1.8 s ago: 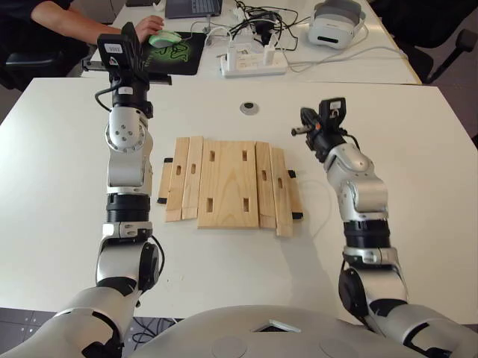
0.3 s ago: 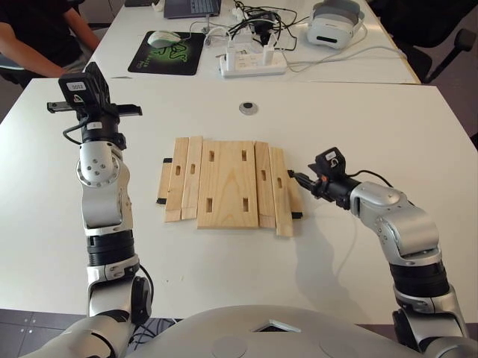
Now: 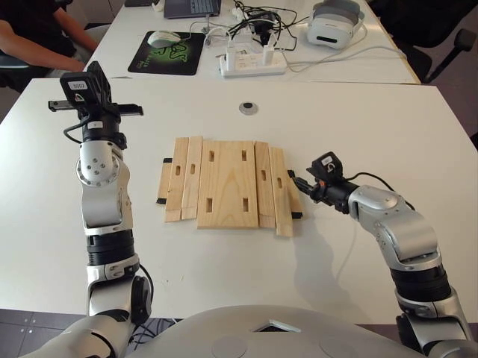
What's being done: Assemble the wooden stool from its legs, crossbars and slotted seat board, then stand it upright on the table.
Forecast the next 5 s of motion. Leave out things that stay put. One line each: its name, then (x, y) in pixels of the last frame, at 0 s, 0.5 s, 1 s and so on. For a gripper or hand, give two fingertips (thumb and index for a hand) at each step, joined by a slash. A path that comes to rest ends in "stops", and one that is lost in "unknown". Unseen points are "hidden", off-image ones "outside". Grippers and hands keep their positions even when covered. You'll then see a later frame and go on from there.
short wooden crossbar with black ends: (294, 195) (294, 195) (295, 195) (301, 190) (305, 186) (305, 186) (305, 186) (304, 188) (286, 146) (266, 103) (257, 99)
left gripper: (93, 62)/(96, 61) (94, 60)/(97, 60) (96, 60)/(99, 59) (96, 59)/(99, 59) (96, 59)/(99, 58) (98, 56)/(101, 56) (97, 56)/(100, 55) (95, 54)/(98, 53) (138, 48)/(144, 50) (192, 47)/(201, 50) (237, 65)/(245, 67)
right gripper: (292, 179)/(295, 177) (293, 184)/(296, 183) (290, 195)/(293, 193) (294, 185)/(297, 184) (299, 180)/(302, 179) (299, 183)/(312, 175) (296, 188)/(311, 178) (296, 189)/(309, 181) (280, 150)/(292, 142) (261, 111)/(274, 102) (251, 108)/(265, 100)
human hand: outside outside outside outside (114, 2)/(119, 4) (142, 2)/(149, 4) (151, 2)/(157, 5) (149, 0)/(154, 3) (150, 0)/(155, 3) (153, 1)/(158, 3) (156, 2)/(162, 5)

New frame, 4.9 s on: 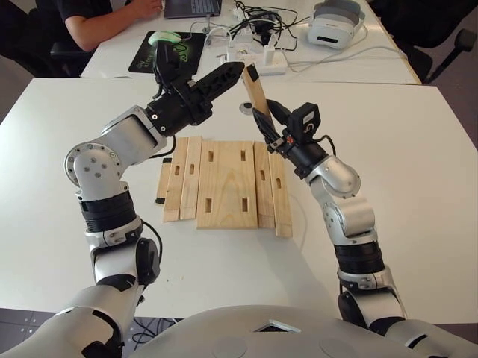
short wooden crossbar with black ends: (258, 98) (253, 102) (251, 108) (249, 113) (233, 114) (207, 112) (186, 121) (168, 137) (161, 148) stops
left gripper: (236, 63)/(244, 64) (239, 70)/(248, 77) (238, 75)/(246, 82) (235, 78)/(243, 86) (219, 80)/(226, 87) (194, 80)/(201, 86) (172, 93)/(179, 97) (153, 114)/(160, 115) (144, 130)/(152, 128) stops
right gripper: (252, 108)/(267, 99) (246, 109)/(260, 101) (243, 114)/(257, 105) (241, 119)/(255, 109) (250, 121)/(265, 111) (267, 122)/(284, 113) (275, 126)/(293, 118) (278, 132)/(295, 125) (275, 136)/(291, 129) (270, 136)/(287, 129) (266, 137)/(282, 129)

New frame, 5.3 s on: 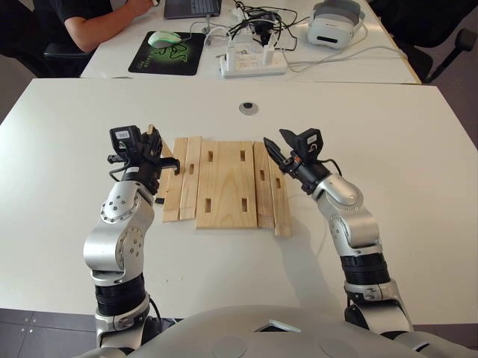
short wooden crossbar with black ends: (163, 149) (161, 150) (164, 155) (164, 155) (166, 153) (165, 157) (164, 164) (163, 168) stops
slotted wooden leg: (176, 179) (175, 179) (174, 181) (174, 182) (174, 182) (172, 186) (170, 191) (169, 195) stops
left gripper: (148, 130)/(156, 129) (145, 132)/(153, 131) (150, 138)/(159, 137) (152, 137)/(161, 136) (155, 133)/(163, 133) (154, 139)/(163, 138) (153, 146)/(161, 145) (151, 151)/(160, 150) stops
right gripper: (264, 137)/(279, 129) (262, 136)/(278, 128) (259, 136)/(275, 127) (259, 139)/(274, 130) (262, 134)/(278, 125) (263, 133)/(279, 124) (263, 132)/(279, 123) (263, 132)/(279, 122) (263, 131)/(279, 122) (263, 131)/(279, 121) (271, 122)/(287, 114)

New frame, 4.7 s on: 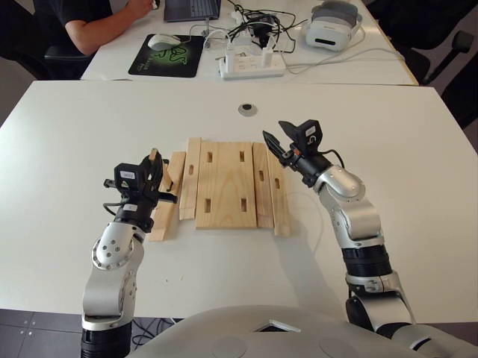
short wooden crossbar with black ends: (162, 170) (162, 169) (160, 170) (149, 182) (144, 191) (143, 192) (142, 191) (140, 187) (144, 189) (145, 188) (155, 181)
slotted wooden leg: (168, 195) (167, 196) (164, 199) (154, 210) (153, 214) (153, 214) (154, 214) (153, 212) (153, 213) (156, 213) (166, 206)
left gripper: (150, 154)/(159, 153) (151, 152)/(161, 150) (150, 152)/(160, 150) (139, 165)/(149, 163) (130, 178)/(141, 175) (130, 183)/(143, 181) (139, 198)/(159, 201) (136, 192)/(160, 193) (140, 183)/(167, 182) (143, 186)/(164, 182) (153, 179)/(171, 175)
right gripper: (263, 131)/(279, 121) (276, 116)/(292, 109) (286, 106)/(303, 101) (285, 109)/(303, 103) (284, 111)/(301, 104) (282, 111)/(299, 104) (278, 112)/(295, 105) (276, 113)/(294, 105) (276, 112)/(294, 105) (272, 112)/(289, 104) (228, 113)/(248, 101)
human hand: (149, 2)/(155, 4) (150, 2)/(156, 3) (150, 1)/(155, 3) (144, 1)/(150, 3) (133, 2)/(138, 6) (133, 3)/(138, 7) (138, 2)/(144, 7) (139, 2)/(145, 7) (139, 2)/(145, 6) (141, 1)/(148, 4) (146, 1)/(153, 4)

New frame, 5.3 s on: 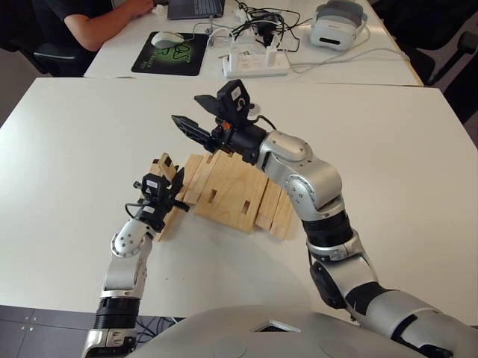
short wooden crossbar with black ends: (170, 173) (194, 170) (210, 169) (211, 167) (210, 167) (210, 167) (210, 168) (209, 167) (208, 166) (197, 163) (173, 155)
slotted wooden leg: (176, 197) (198, 195) (211, 193) (211, 193) (210, 192) (210, 192) (210, 192) (210, 192) (208, 190) (198, 188) (178, 183)
slotted wooden leg: (206, 166) (229, 169) (243, 171) stops
slotted wooden seat board: (236, 183) (257, 189) (270, 193) stops
slotted wooden leg: (273, 188) (295, 194) (309, 199) (311, 201) stops
slotted wooden leg: (288, 197) (309, 204) (324, 210) (326, 211) stops
left gripper: (166, 169)/(184, 167) (190, 168)/(207, 166) (206, 167)/(223, 165) (208, 166)/(225, 165) (208, 166)/(225, 165) (207, 166)/(224, 165) (207, 166)/(224, 165) (207, 166)/(224, 165) (205, 165)/(222, 164) (194, 161)/(210, 160) (170, 154)/(186, 152)
right gripper: (172, 116)/(194, 97) (163, 113)/(173, 105) (164, 101)/(167, 98) (171, 67)/(174, 64) (178, 75)/(181, 72) (172, 97)/(175, 94) (166, 119)/(169, 117) (174, 105)/(177, 102) (169, 110)/(172, 108) (223, 54)/(226, 51) (318, 146)/(320, 144)

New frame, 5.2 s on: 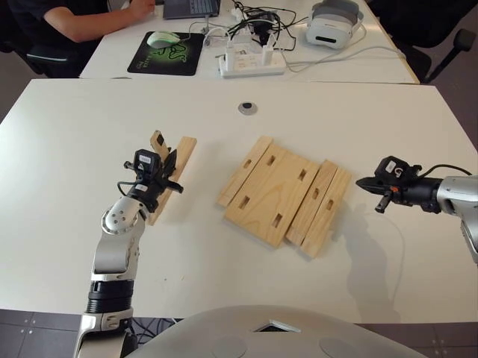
short wooden crossbar with black ends: (163, 152) (164, 139) (165, 126) (171, 110) (197, 79) (218, 56) (226, 62) (242, 75) stops
slotted wooden leg: (170, 181) (172, 170) (174, 159) (182, 145) (215, 119) (242, 98) (246, 102) (253, 114) stops
slotted wooden leg: (245, 171) (230, 169) (215, 167) (202, 166) stops
slotted wooden seat board: (272, 195) (257, 192) (243, 189) (231, 187) stops
slotted wooden leg: (312, 202) (297, 197) (282, 191) (270, 186) stops
slotted wooden leg: (327, 213) (312, 206) (296, 199) (284, 194) stops
left gripper: (161, 151)/(176, 148) (163, 138)/(179, 136) (165, 125)/(181, 124) (175, 108)/(190, 108) (212, 77)/(223, 80) (242, 53)/(250, 58) (249, 58)/(257, 63) (262, 72)/(270, 78) stops
right gripper: (356, 183)/(358, 181) (334, 184)/(335, 182) (311, 185)/(313, 183) (292, 176)/(293, 174) (282, 129)/(284, 127) (275, 90)/(277, 82) (276, 87)/(275, 53) (270, 89)/(265, 52) (270, 89)/(267, 60) (271, 88)/(268, 68) (271, 88)/(269, 72)

